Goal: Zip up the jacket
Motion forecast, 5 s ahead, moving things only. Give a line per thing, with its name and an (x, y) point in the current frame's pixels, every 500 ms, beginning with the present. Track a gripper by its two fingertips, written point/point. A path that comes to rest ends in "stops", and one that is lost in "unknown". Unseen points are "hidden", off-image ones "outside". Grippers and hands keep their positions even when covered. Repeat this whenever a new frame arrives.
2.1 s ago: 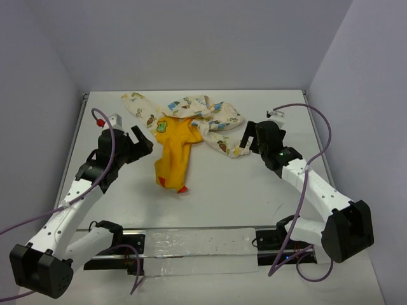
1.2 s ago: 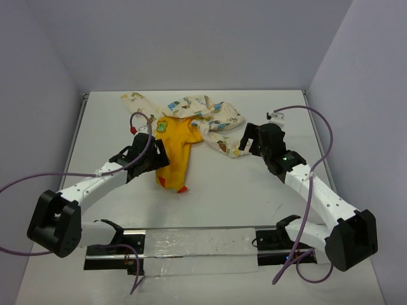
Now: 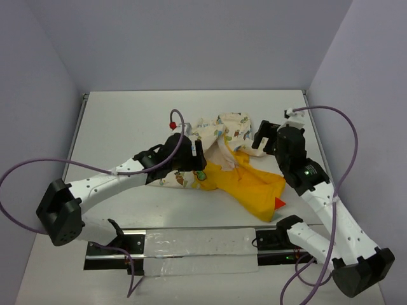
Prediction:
yellow and cream patterned jacket: (226, 166) (226, 166) (219, 163) (217, 158) (215, 175) (212, 174) (212, 174) (212, 174) (209, 174) (204, 176) (201, 177)
robot's left gripper: (188, 164)/(206, 164) (187, 167)/(205, 164) (178, 149)/(178, 149) (164, 150)/(169, 149) (168, 141)/(185, 140) (188, 150)/(205, 156) (198, 144)/(213, 150) (204, 147)/(208, 148) (187, 133)/(187, 133) (189, 142)/(189, 142) (180, 147)/(180, 147)
robot's right gripper: (256, 135)/(279, 139) (225, 153)/(246, 149) (244, 139)/(244, 139) (255, 141)/(255, 141) (248, 139)/(267, 143) (253, 143)/(273, 147) (253, 146)/(273, 151) (253, 146)/(273, 151) (241, 148)/(262, 149) (216, 133)/(235, 129) (196, 141)/(211, 134)

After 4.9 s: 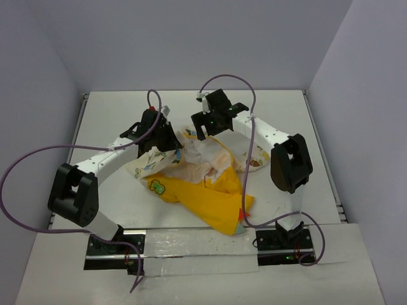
yellow and cream patterned jacket: (202, 177) (196, 178) (195, 182) (196, 183) (198, 184) stops
robot's left gripper: (181, 147)/(181, 147) (180, 149)/(180, 149) (168, 149)/(168, 149) (167, 147)/(167, 147) (172, 147)/(173, 146) (173, 143)/(173, 143) (174, 147)/(174, 147) (173, 152)/(173, 152) (173, 149)/(173, 149) stops
robot's right gripper: (198, 139)/(214, 132) (192, 137)/(192, 137) (226, 153)/(226, 153) (244, 152)/(244, 152) (259, 155)/(259, 155) (260, 154)/(261, 154) (235, 134)/(250, 135) (192, 153)/(197, 150) (186, 155)/(192, 150) (181, 153)/(187, 146) (185, 148)/(195, 142)

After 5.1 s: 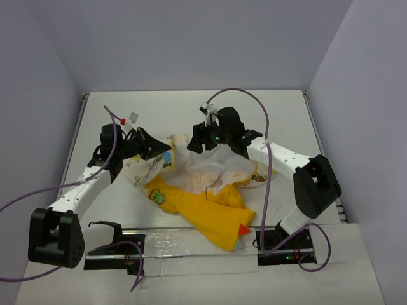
yellow and cream patterned jacket: (200, 184) (199, 183) (199, 183) (199, 183) (198, 182) (198, 182) (198, 182) (199, 182) (203, 176) (210, 167) (208, 178)
robot's left gripper: (170, 147)/(170, 147) (165, 147)/(165, 147) (165, 146)/(165, 146) (164, 145)/(164, 145) (163, 142)/(163, 142) (164, 143)/(164, 143) (164, 144)/(164, 144) (165, 144)/(165, 144) (166, 139)/(166, 139) (168, 126)/(168, 126) (167, 142)/(167, 142)
robot's right gripper: (187, 148)/(198, 142) (240, 137)/(256, 138) (242, 139)/(255, 142) (233, 136)/(233, 136) (233, 140)/(249, 141) (234, 149)/(248, 151) (233, 147)/(246, 148) (238, 145)/(238, 145) (240, 132)/(240, 132) (245, 121)/(245, 121) (220, 163)/(220, 163)

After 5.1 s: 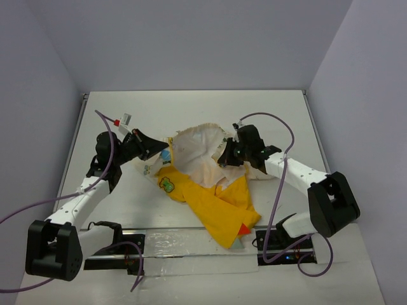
robot's left gripper: (167, 144)/(167, 144) (164, 146)/(164, 146) (164, 144)/(164, 144) (166, 144)/(166, 144) (175, 150)/(175, 150) (180, 150)/(180, 150) stops
robot's right gripper: (218, 162)/(218, 162) (216, 157)/(216, 157) (219, 149)/(219, 149) (216, 146)/(216, 146) (206, 142)/(206, 142) (200, 147)/(200, 147) (193, 155)/(193, 155) (192, 159)/(192, 159) stops

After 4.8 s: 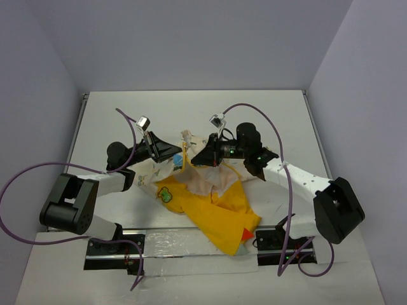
robot's right gripper: (191, 161)/(191, 161) (189, 159)/(189, 159) (195, 158)/(195, 158) (207, 157)/(207, 157) (223, 147)/(223, 147) (225, 147)/(225, 147) (225, 146)/(225, 146) (223, 146)/(223, 146) (220, 145)/(220, 145) (209, 152)/(209, 152) (204, 149)/(204, 149)

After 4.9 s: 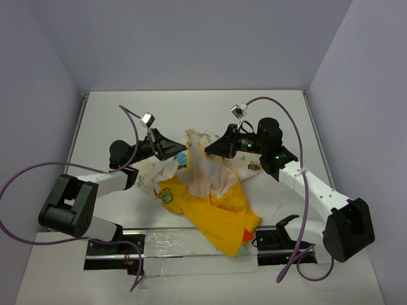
robot's right gripper: (204, 150)/(204, 150) (202, 152)/(202, 152) (203, 158)/(203, 158) (203, 157)/(203, 157) (202, 157)/(202, 157) (200, 156)/(200, 156) (202, 157)/(202, 157) (203, 156)/(203, 156) stops

